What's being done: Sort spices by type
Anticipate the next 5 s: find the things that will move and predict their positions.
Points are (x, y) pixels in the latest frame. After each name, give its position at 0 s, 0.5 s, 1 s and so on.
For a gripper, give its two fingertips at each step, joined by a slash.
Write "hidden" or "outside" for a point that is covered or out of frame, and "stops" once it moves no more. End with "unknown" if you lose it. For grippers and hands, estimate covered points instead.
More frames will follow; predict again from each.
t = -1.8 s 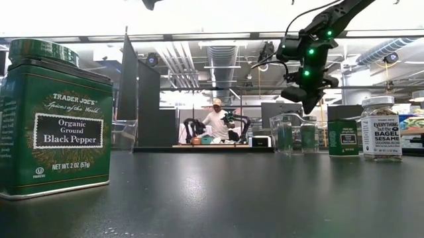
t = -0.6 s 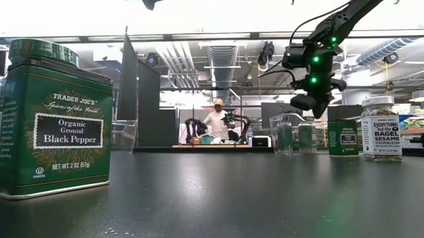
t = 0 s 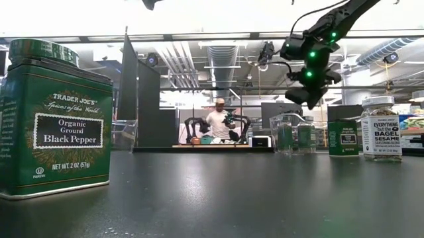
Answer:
right gripper: (309, 109)/(311, 109) (306, 116)/(309, 116) (313, 116)/(316, 116) (314, 111)/(316, 111) (317, 117)/(319, 117) (311, 119)/(314, 119) (308, 118)/(311, 118) (311, 119)/(313, 119) (314, 118)/(316, 118) (318, 118)/(321, 118) (315, 105)/(317, 105)

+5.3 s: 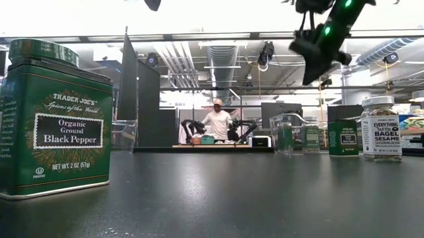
left gripper: (152, 10)/(156, 11) outside outside outside outside outside (90, 24)/(101, 22) (101, 44)/(111, 43) (107, 56)/(116, 56) (98, 63)/(107, 65) (98, 66)/(107, 67)
right gripper: (303, 84)/(306, 85) (301, 58)/(304, 61) (309, 51)/(312, 54) (257, 35)/(260, 39) (265, 29)/(268, 34) (282, 16)/(285, 20) (304, 3)/(307, 7) (314, 7)/(318, 12) (317, 9)/(321, 15) stops

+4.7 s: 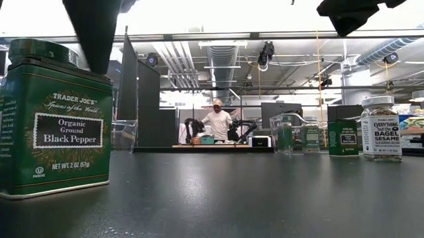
green black pepper tin: (54, 128) (52, 129) (51, 129) (51, 129) (51, 129) (51, 129) (51, 129) (52, 129) (54, 129) (61, 127) (65, 128)
green-lidded oregano jar: (37, 114) (33, 114) (32, 114) (32, 114) (32, 114) (32, 114) (32, 114) (40, 115) (46, 116) stops
left gripper: (95, 73)/(104, 75) (100, 61)/(110, 62) outside outside outside outside outside outside (57, 102)/(26, 106) (63, 111)/(40, 113) (76, 134)/(50, 132)

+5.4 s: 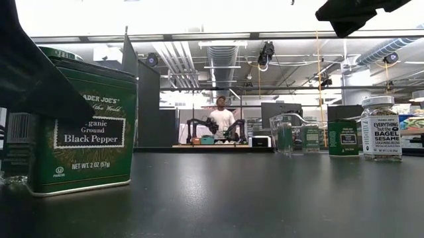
green black pepper tin: (81, 126) hidden hidden hidden hidden hidden (29, 3) (15, 9) hidden hidden hidden
right gripper: (315, 15)/(319, 20) (314, 11)/(318, 16) (312, 6)/(316, 12) (296, 13)/(299, 19) (274, 20)/(277, 25) (265, 20)/(268, 25) (265, 19)/(268, 24) outside outside outside outside

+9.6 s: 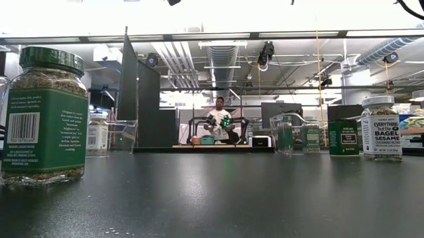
right gripper: outside outside outside outside outside outside (108, 5)/(115, 17) (108, 7)/(112, 12) (107, 4)/(111, 9) (105, 2)/(109, 6) (104, 1)/(108, 5)

